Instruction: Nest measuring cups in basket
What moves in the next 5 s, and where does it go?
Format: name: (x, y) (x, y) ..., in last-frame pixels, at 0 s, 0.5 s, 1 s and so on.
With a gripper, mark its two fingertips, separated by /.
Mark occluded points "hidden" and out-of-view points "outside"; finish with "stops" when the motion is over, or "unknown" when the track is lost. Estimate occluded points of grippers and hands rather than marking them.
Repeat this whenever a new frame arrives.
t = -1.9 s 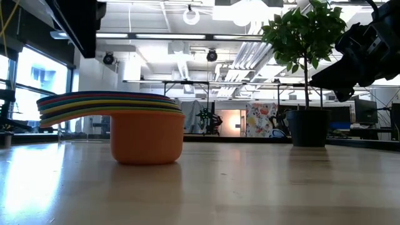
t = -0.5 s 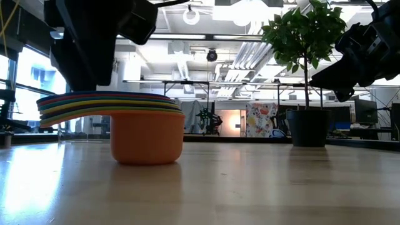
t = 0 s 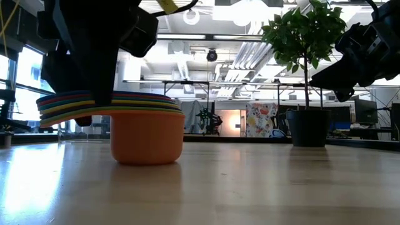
stack of colorful measuring cups: (128, 122) (128, 122) (130, 122) (132, 122) (133, 119) (132, 113) (146, 89) (156, 64) (140, 73) (128, 82) (127, 90)
robot's left gripper: (88, 128)/(107, 110) (83, 142)/(104, 132) (92, 141)/(113, 133) (97, 139)/(107, 135) (98, 139)/(105, 136) (108, 132)/(110, 131) (127, 109)/(129, 107) (157, 53)/(159, 50) (151, 61)/(153, 59) (142, 80)/(143, 77) (140, 88)/(142, 86)

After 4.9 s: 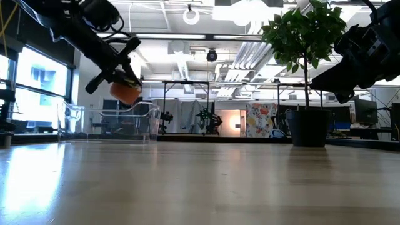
stack of colorful measuring cups: (126, 89) (129, 94) (129, 104) (130, 110) (130, 111) (128, 111) (127, 111) (127, 111) (128, 111) (129, 112) (129, 116)
robot's left gripper: (140, 87)/(142, 85) (133, 90)/(134, 88) (125, 103)/(126, 101) (127, 111)/(129, 109) (126, 101)/(127, 99) (115, 102)/(115, 101) (109, 110)/(109, 108) (104, 115)/(104, 113) (115, 107)/(115, 105) (114, 112)/(114, 111) (113, 118)/(113, 116)

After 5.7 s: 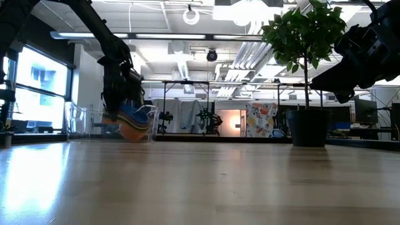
stack of colorful measuring cups: (129, 122) (130, 122) (132, 122) (134, 121) (134, 120) (135, 120) (131, 122) (125, 125) (124, 127) stops
robot's left gripper: (114, 122)/(114, 120) (114, 122)/(114, 120) (118, 121)/(119, 118) (124, 117)/(125, 112) (122, 115)/(126, 108) (126, 111)/(130, 104) (119, 115)/(124, 108) (114, 117)/(121, 111) (111, 113)/(119, 105) (106, 114)/(115, 106) (107, 116)/(116, 110)

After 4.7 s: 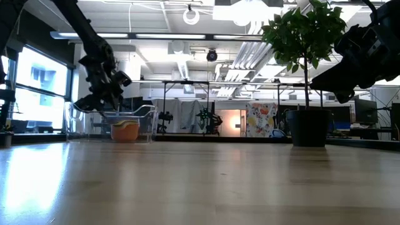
robot's left gripper: (106, 115)/(115, 109) (103, 114)/(113, 110) (94, 111)/(105, 110) (97, 112)/(108, 112) (96, 114)/(108, 114) (99, 117)/(111, 117) (102, 115)/(114, 115) (136, 96)/(146, 92) (171, 90)/(179, 86) (170, 106)/(178, 103) (160, 110)/(169, 107)

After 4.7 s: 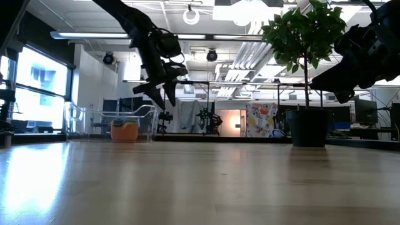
stack of colorful measuring cups: (124, 130) (121, 130) (118, 129) stops
robot's left gripper: (166, 108)/(174, 105) (155, 111)/(164, 109) (169, 96)/(177, 91) (171, 46)/(171, 37) (133, 48)/(129, 38) (117, 62)/(111, 55) (113, 80)/(107, 75) (112, 88)/(106, 83) stops

